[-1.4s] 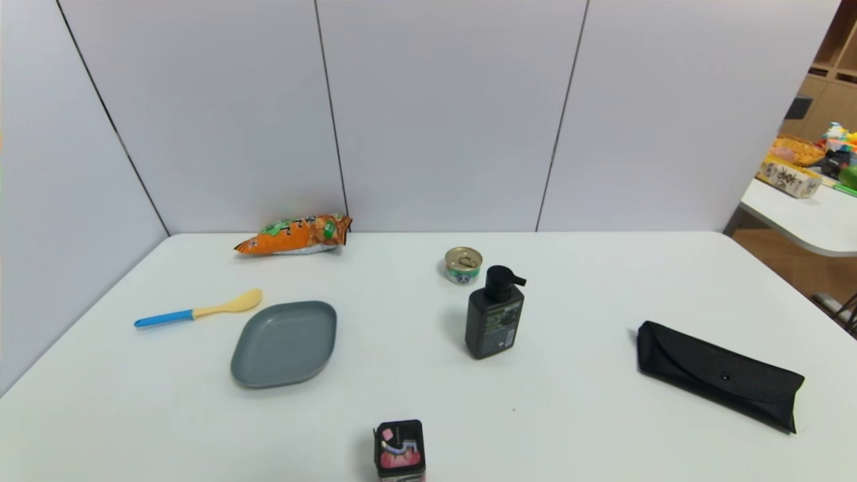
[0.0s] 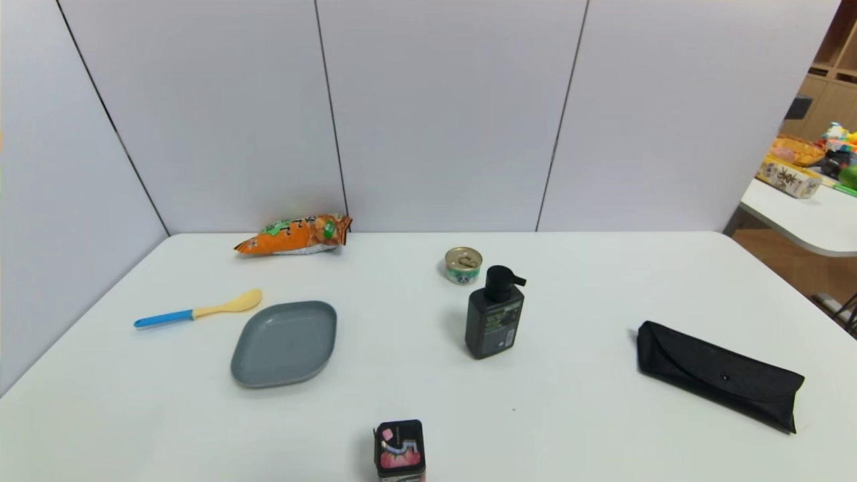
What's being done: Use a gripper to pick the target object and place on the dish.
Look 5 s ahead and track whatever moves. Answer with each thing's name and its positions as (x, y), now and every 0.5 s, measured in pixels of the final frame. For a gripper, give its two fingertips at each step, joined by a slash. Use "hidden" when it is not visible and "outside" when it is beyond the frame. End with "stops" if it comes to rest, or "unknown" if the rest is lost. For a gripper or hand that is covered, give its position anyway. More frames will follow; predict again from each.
robot's left gripper: outside outside outside outside/(54, 424) (164, 288)/(221, 354) (283, 312)/(295, 412) (362, 342)/(359, 462) (398, 373)/outside (404, 387)/outside (414, 406)/outside (422, 415)/outside

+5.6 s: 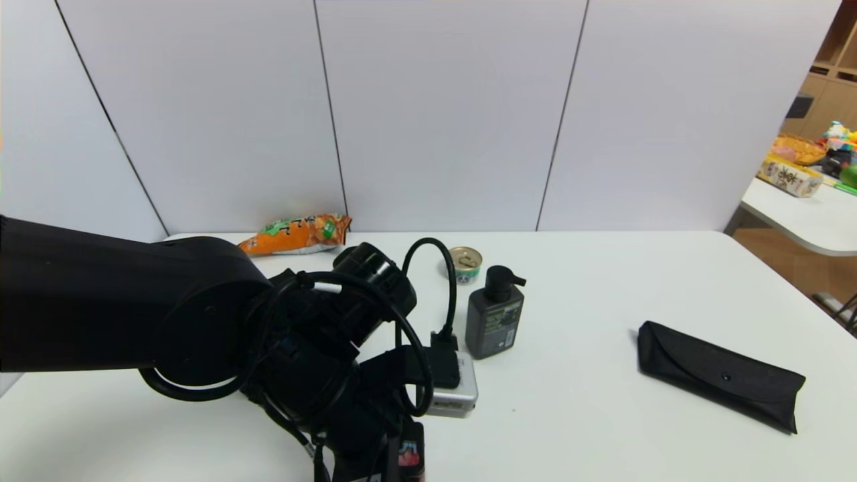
black and pink gum box: (400, 457) (377, 420) (335, 358) (279, 303) (279, 324) (281, 333) stops
robot's left gripper: (426, 437)/outside (418, 416)/(420, 464) (350, 327)/(355, 361) (285, 277)/(296, 300) (286, 301)/(295, 322) (290, 310)/(299, 331) (289, 303)/(304, 339) (266, 273)/(288, 321) (169, 262)/(208, 333) (18, 346)/(80, 442) outside

